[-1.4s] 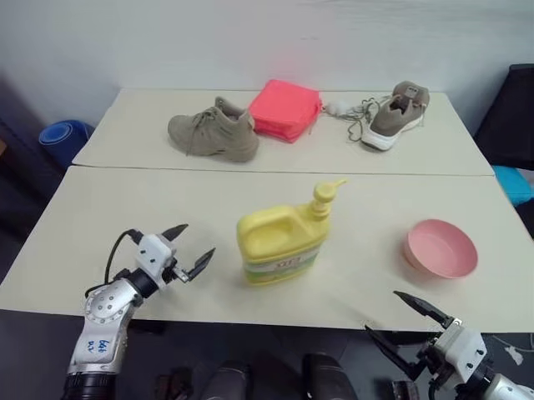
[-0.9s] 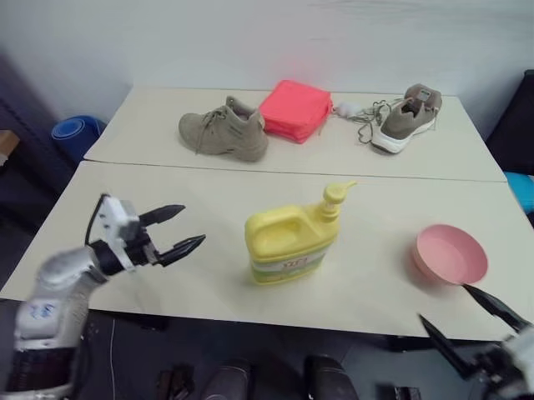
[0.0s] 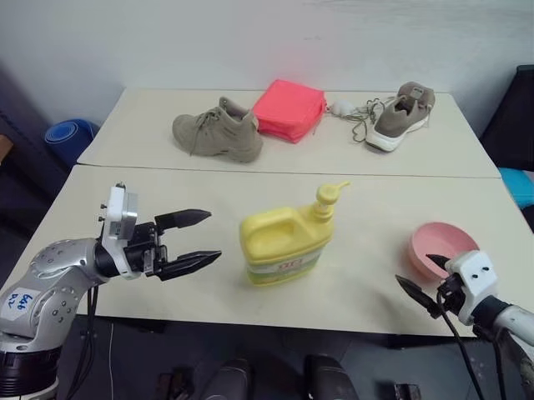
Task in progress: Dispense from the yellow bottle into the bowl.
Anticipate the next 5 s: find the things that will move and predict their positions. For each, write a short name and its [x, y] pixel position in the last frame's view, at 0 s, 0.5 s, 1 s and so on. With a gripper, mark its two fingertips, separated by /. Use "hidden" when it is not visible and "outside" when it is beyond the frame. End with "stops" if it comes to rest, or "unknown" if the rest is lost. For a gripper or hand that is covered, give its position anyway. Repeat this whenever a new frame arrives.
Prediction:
yellow pump bottle: [287, 238] [282, 237] [280, 237] [283, 236] [287, 233] [294, 241] [301, 254] [294, 237] [290, 233] [290, 231] [295, 230]
pink bowl: [444, 252] [441, 245] [431, 222] [371, 177] [366, 182] [368, 182] [370, 181] [381, 178] [381, 189] [380, 184] [373, 176]
left gripper: [212, 214]/[222, 252] [229, 200]/[237, 247] [252, 172]/[258, 228] [315, 144]/[320, 168] [344, 182]/[344, 186] [340, 196]/[339, 200] [332, 194]/[331, 197] [318, 172]/[318, 175] [350, 177]/[349, 180] [356, 181]/[355, 184] [352, 184]/[351, 188]
right gripper: [426, 255]/[395, 275] [424, 256]/[402, 267] [414, 243]/[400, 248] [368, 198]/[355, 211] [366, 202]/[354, 217] [368, 204]/[356, 219] [368, 204]/[356, 217] [374, 201]/[363, 213] [377, 212]/[365, 225] [375, 208]/[363, 221] [369, 201]/[357, 214]

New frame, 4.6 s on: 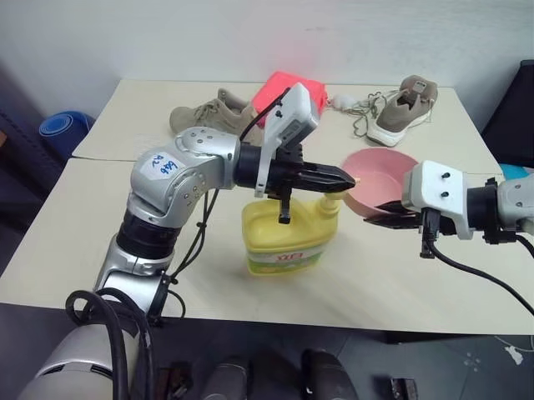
pink bowl: [380, 182] [371, 174] [371, 185] [374, 175] [372, 180] [372, 182] [372, 184] [372, 185] [401, 202] [422, 237] [423, 240]
left gripper: [355, 182]/[355, 185] [351, 185]/[350, 188] [341, 196]/[340, 199] [356, 164]/[355, 167] [352, 181]/[351, 185] [351, 187]/[350, 190] [349, 189]/[348, 192] [346, 191]/[345, 194] [310, 162]/[310, 165] [206, 216]/[208, 225] [176, 233]/[190, 267]
right gripper: [375, 207]/[363, 220] [368, 199]/[355, 212] [369, 207]/[357, 221] [370, 199]/[358, 212] [369, 204]/[357, 217] [369, 206]/[356, 219] [368, 207]/[356, 220] [368, 208]/[355, 221] [397, 222]/[382, 233] [413, 248]/[398, 262] [408, 235]/[390, 276]

